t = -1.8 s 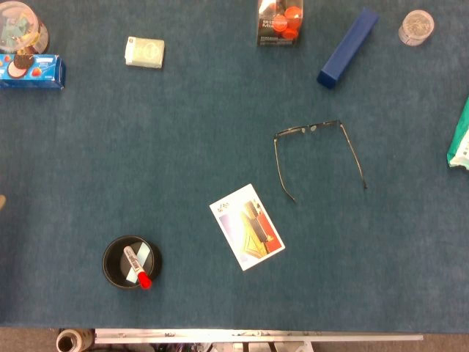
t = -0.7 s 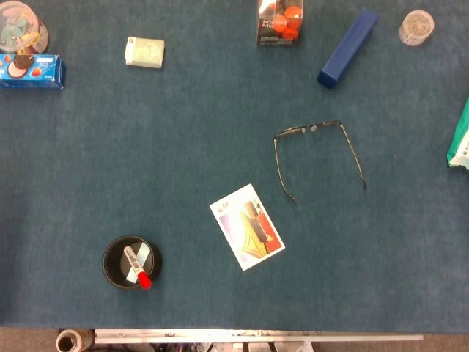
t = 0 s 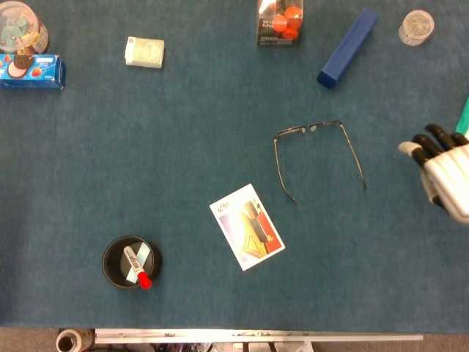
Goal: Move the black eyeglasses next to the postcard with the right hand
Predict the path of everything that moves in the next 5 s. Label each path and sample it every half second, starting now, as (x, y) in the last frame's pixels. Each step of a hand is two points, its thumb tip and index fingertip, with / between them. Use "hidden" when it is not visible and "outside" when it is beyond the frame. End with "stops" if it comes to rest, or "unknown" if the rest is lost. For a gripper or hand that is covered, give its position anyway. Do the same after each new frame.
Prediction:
black eyeglasses: (315, 147) (315, 147) (315, 147) (315, 147) (315, 147) (315, 147) (315, 147) (320, 142) (314, 131) (302, 120) (292, 115)
right robot hand: (424, 173)/(400, 147) (388, 164)/(369, 147) (357, 157)/(339, 147) (336, 157)/(319, 149) (327, 157)/(310, 149) (323, 154)/(307, 146) (325, 151)/(310, 144) (319, 141)/(303, 134) (304, 133)/(288, 126) (294, 133)/(277, 126) (290, 135)/(272, 128)

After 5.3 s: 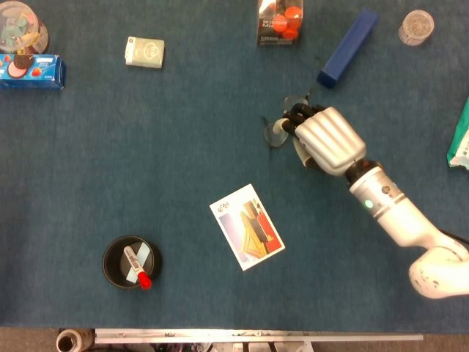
black eyeglasses: (287, 118) (286, 117) (286, 117) (286, 117) (286, 116) (282, 117) (278, 125) (278, 139) (280, 160) (281, 167) (281, 168)
right robot hand: (295, 139)/(276, 131) (301, 142)/(281, 128) (291, 149)/(277, 125) (278, 148)/(267, 121) (267, 150)/(256, 124) (260, 154)/(250, 130) (263, 161)/(254, 144) (275, 173)/(267, 163) (287, 195)/(278, 184) (292, 211)/(274, 190) (294, 217)/(271, 191)

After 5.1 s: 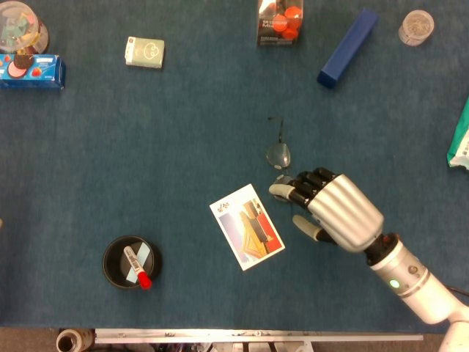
right robot hand: (295, 218)/(270, 191) (283, 222)/(255, 197) (273, 221)/(242, 201) (266, 210)/(234, 191) (272, 200)/(240, 179) (274, 190)/(243, 167) (276, 180)/(245, 156) (275, 181)/(245, 158) (275, 186)/(244, 164) (281, 182)/(250, 160) (287, 175)/(258, 152)

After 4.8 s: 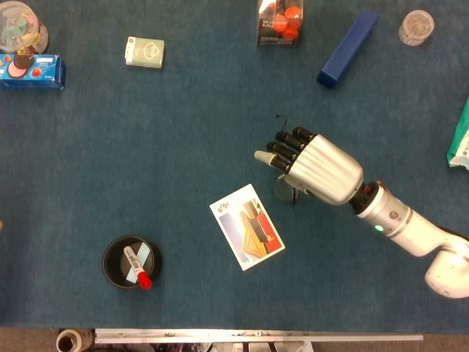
right robot hand: (285, 177)/(255, 155) (291, 172)/(262, 148) (289, 169)/(261, 146) (289, 169)/(260, 145) (287, 168)/(259, 145) (279, 182)/(250, 159) (276, 193)/(246, 166) (283, 171)/(254, 129) (290, 154)/(265, 108) (291, 157)/(268, 110) (293, 168)/(268, 121)

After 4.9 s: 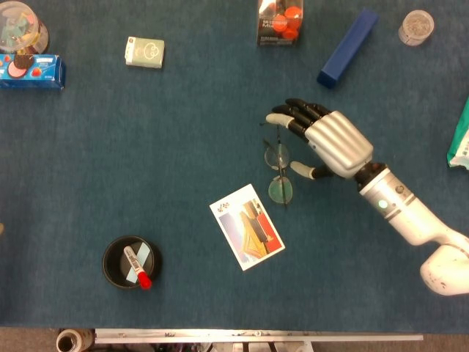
right robot hand: (292, 165)/(267, 118) (298, 180)/(271, 133) (305, 199)/(276, 155) (310, 209)/(278, 168) (314, 213)/(282, 173) (313, 214)/(282, 174) (308, 214)/(276, 174) (296, 197)/(265, 159) (283, 174)/(253, 141) (278, 169)/(248, 136) (276, 168)/(247, 135)

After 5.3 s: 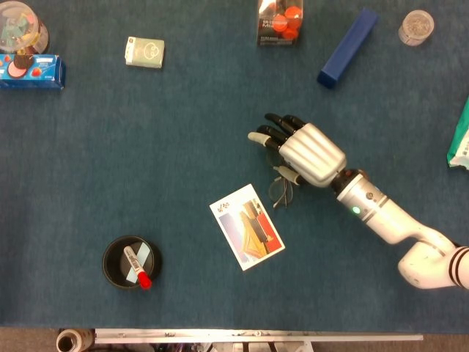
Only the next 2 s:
right robot hand: (278, 168)/(248, 136) (286, 169)/(253, 136) (409, 152)/(385, 108) outside outside

